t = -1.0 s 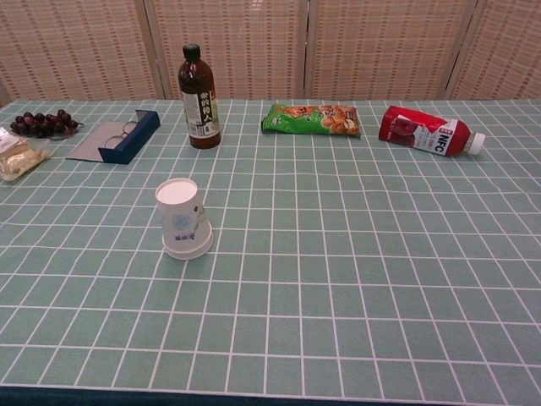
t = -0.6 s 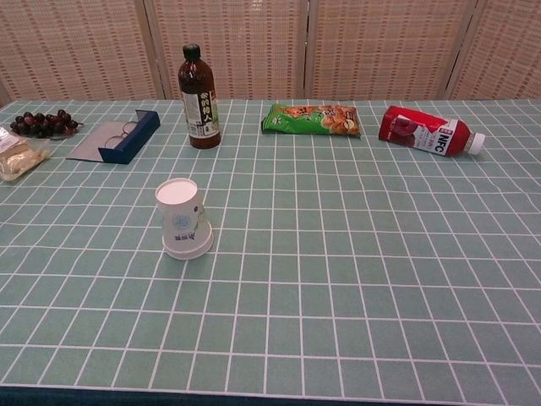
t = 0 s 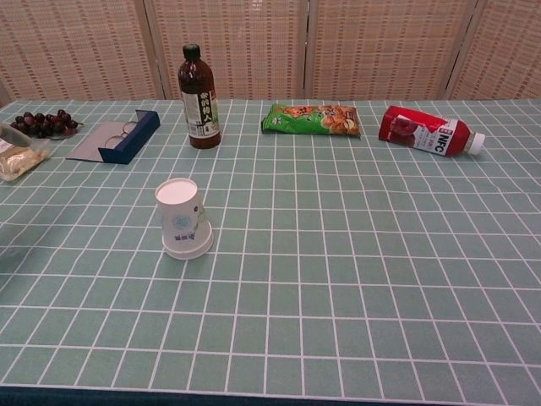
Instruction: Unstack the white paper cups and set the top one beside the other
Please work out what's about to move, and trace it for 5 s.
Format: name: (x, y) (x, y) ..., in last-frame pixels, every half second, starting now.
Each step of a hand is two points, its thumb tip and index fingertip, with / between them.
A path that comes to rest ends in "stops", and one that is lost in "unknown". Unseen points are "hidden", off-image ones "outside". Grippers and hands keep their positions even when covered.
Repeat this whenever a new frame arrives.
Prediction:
white paper cup: (183, 217) (183, 217) (183, 217) (183, 217) (183, 217) (183, 217) (182, 217) (181, 209) (175, 186) (156, 155) (132, 137)
left robot hand: (0, 191)/(30, 145) (74, 199)/(124, 157) (116, 208)/(167, 172) (145, 211)/(195, 176) (155, 211)/(202, 178) (157, 210)/(199, 183) (159, 207)/(195, 186) (159, 199)/(194, 179) (152, 177)/(187, 156) (132, 143)/(170, 123) (106, 125)/(145, 103)

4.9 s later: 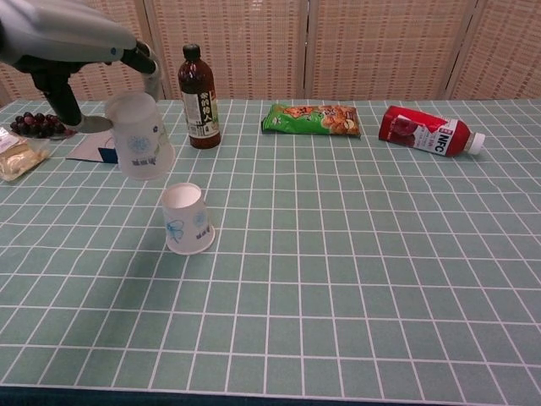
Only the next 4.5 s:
white paper cup: (139, 136) (104, 139) (84, 152) (78, 177) (87, 198) (97, 212) (104, 218) (109, 221) stops
left robot hand: (113, 124)/(152, 102) (75, 131)/(114, 107) (53, 143)/(92, 120) (49, 169)/(85, 146) (58, 190)/(93, 167) (69, 205)/(102, 182) (75, 211)/(111, 183) (75, 204)/(119, 165) (42, 169)/(79, 124) (0, 140)/(19, 96)

